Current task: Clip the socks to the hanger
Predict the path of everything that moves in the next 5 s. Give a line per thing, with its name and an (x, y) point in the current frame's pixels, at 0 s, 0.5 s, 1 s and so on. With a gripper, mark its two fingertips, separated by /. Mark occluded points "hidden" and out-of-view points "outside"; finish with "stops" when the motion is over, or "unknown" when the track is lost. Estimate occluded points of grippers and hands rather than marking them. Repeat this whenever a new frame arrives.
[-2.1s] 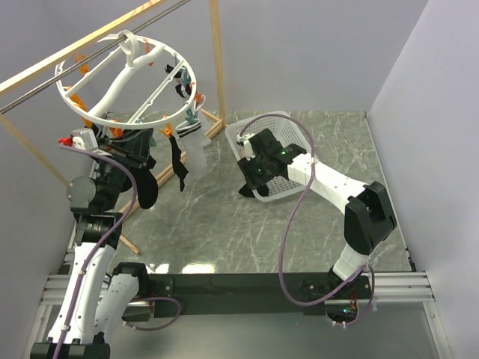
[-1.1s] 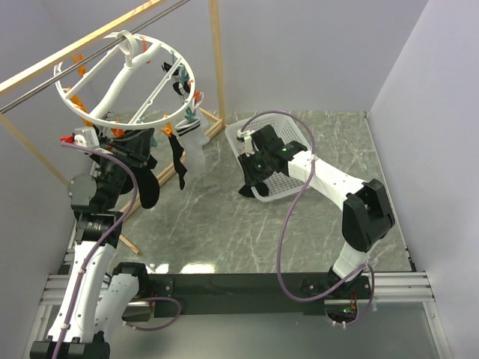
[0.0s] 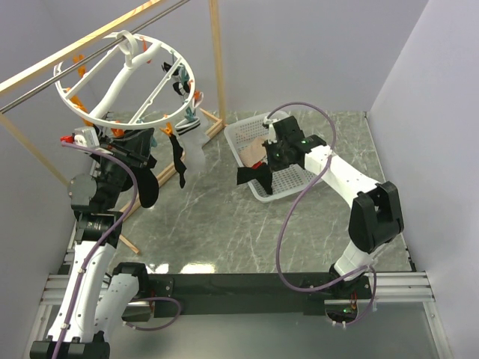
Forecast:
black sock: (257, 176) (255, 180) (257, 184) (257, 185) (257, 185) (257, 185) (257, 185) (257, 184) (253, 174) (238, 164) (205, 173)
robot's left gripper: (146, 126)/(151, 127) (146, 126)/(150, 127) (146, 126)/(151, 127) (146, 126)/(150, 127) (145, 127)/(150, 127) (145, 127)/(150, 127) (144, 127)/(148, 127) (143, 126)/(148, 127) (143, 126)/(147, 126) (145, 123)/(149, 123) (146, 110)/(150, 110)
robot's right gripper: (269, 169)/(269, 169) (264, 174)/(264, 174) (264, 174)/(273, 170) (242, 166)/(250, 160) (243, 173)/(251, 167) (243, 175)/(248, 171) (243, 176)/(247, 173) (244, 175)/(244, 175) (245, 172)/(245, 172) (234, 145)/(234, 145) (203, 151)/(203, 151)

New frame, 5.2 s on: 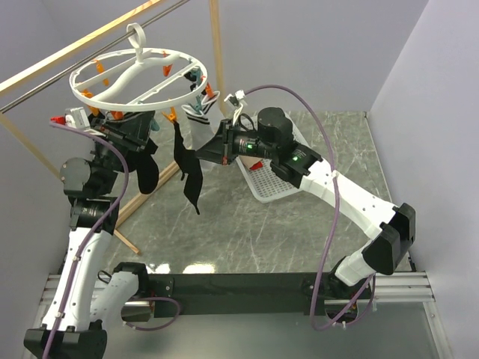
black sock: (190, 177) (187, 173) (182, 157) stops
white round clip hanger: (138, 79) (140, 77) (140, 79) (138, 81) (135, 83) (132, 86) (132, 87) (131, 88) (129, 89) (127, 87) (125, 84)
robot's left gripper: (148, 109)/(151, 109) (157, 108)/(161, 108) (159, 108)/(162, 107) (160, 109)/(164, 109) (163, 113)/(167, 114) (163, 114)/(166, 115) (164, 114)/(167, 115) (163, 116)/(167, 117) (163, 118)/(166, 119) (156, 118)/(168, 122) (154, 119)/(166, 122)
robot's right gripper: (194, 154)/(194, 154) (182, 154)/(182, 154) (176, 141)/(176, 141) (173, 139)/(173, 139) (174, 139)/(174, 139) (177, 137)/(177, 137) (175, 130)/(175, 130) (173, 131)/(173, 131) (173, 132)/(173, 132) (173, 132)/(173, 132) (176, 132)/(182, 128)

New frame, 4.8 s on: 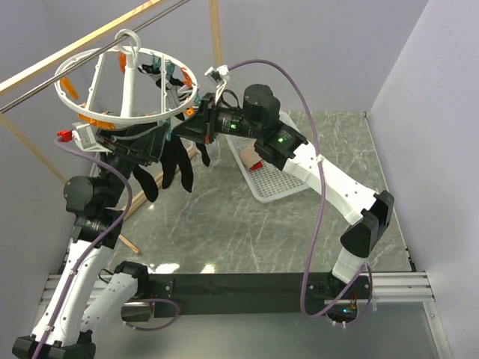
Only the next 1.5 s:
black sock: (181, 160) (177, 154) (173, 158) (153, 164)
white round clip hanger: (127, 85) (122, 80) (126, 73) (126, 73)
robot's left gripper: (154, 118)/(166, 122) (148, 126)/(165, 126) (131, 158)/(153, 154) (129, 188)/(148, 178)
robot's right gripper: (173, 130)/(174, 129) (209, 142)/(225, 137) (264, 143)/(288, 143) (273, 177)/(296, 176)

